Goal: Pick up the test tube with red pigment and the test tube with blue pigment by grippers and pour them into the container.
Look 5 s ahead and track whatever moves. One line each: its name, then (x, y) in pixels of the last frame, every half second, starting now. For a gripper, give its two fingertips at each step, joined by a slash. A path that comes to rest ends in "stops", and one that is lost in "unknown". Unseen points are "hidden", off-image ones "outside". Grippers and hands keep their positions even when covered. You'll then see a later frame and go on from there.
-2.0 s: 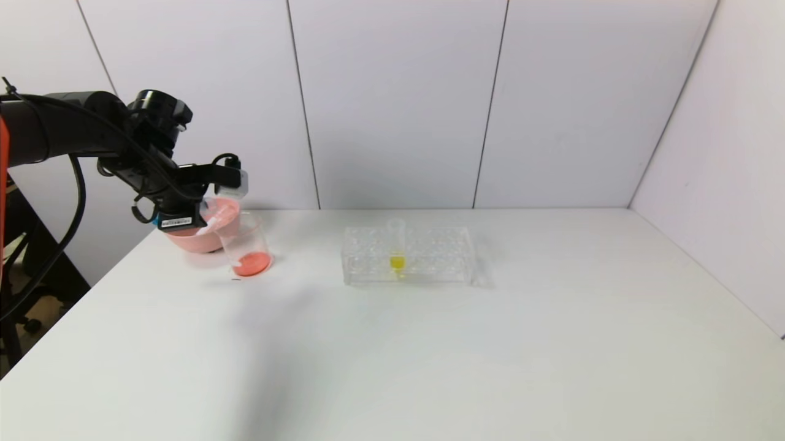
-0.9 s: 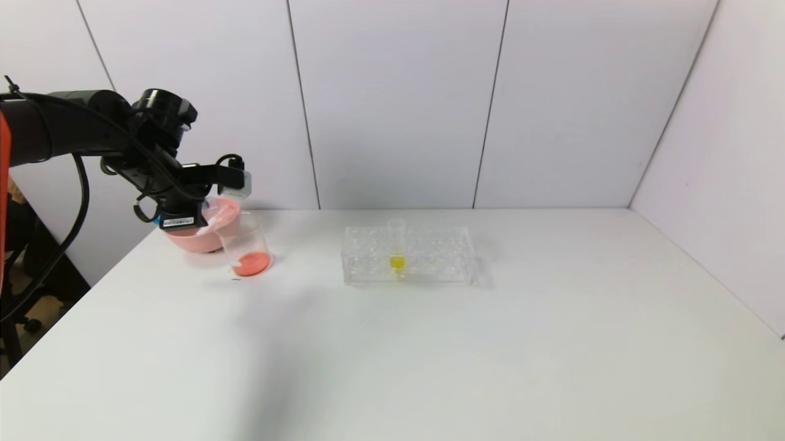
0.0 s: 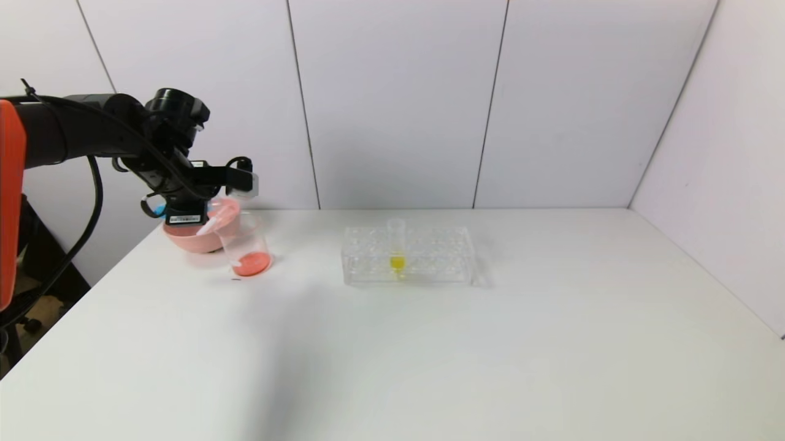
clear test tube with blue pigment: (190, 208) (191, 208) (192, 207) (193, 206) (192, 205) (190, 203) (188, 199) (185, 196) (181, 193) (183, 188) (186, 183)
robot's left gripper: (206, 203)/(205, 216) (208, 204)/(207, 217) (208, 204)/(207, 217) (207, 204)/(206, 217) (208, 203)/(207, 215) (206, 198)/(204, 211) (203, 195)/(201, 208) (199, 192)/(196, 205) (194, 190)/(192, 203) (195, 189)/(192, 202) (199, 180)/(198, 193)

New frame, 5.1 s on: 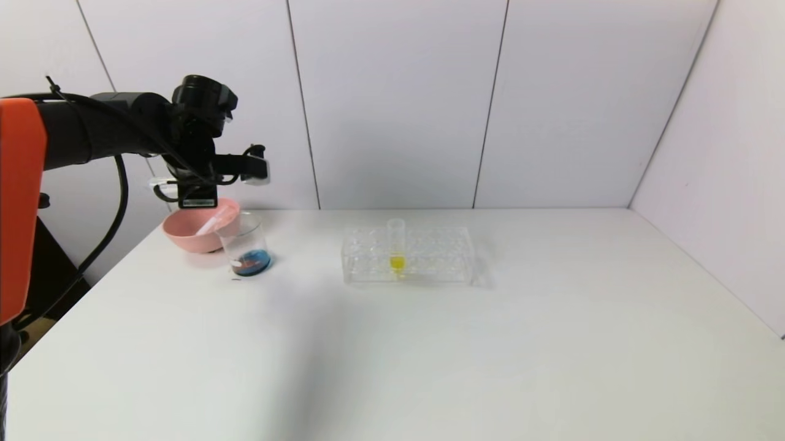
clear test tube with blue pigment: (186, 183) (202, 167) (206, 153) (194, 157) (179, 178) (175, 199) (180, 210) (185, 220) (189, 229) stops
robot's left gripper: (201, 178)/(202, 191) (213, 160)/(225, 168) (200, 136)/(216, 136) (188, 138)/(204, 137) (170, 162)/(185, 160) (171, 179)/(186, 178) (178, 187)/(192, 187) (168, 187)/(201, 186) (154, 173)/(208, 173) (110, 109)/(182, 116) outside

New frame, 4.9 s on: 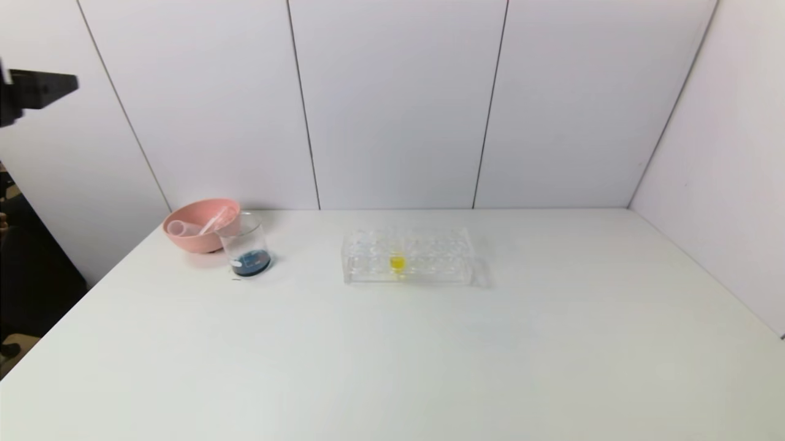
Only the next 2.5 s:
robot's left gripper: outside/(61, 80) outside outside outside outside outside

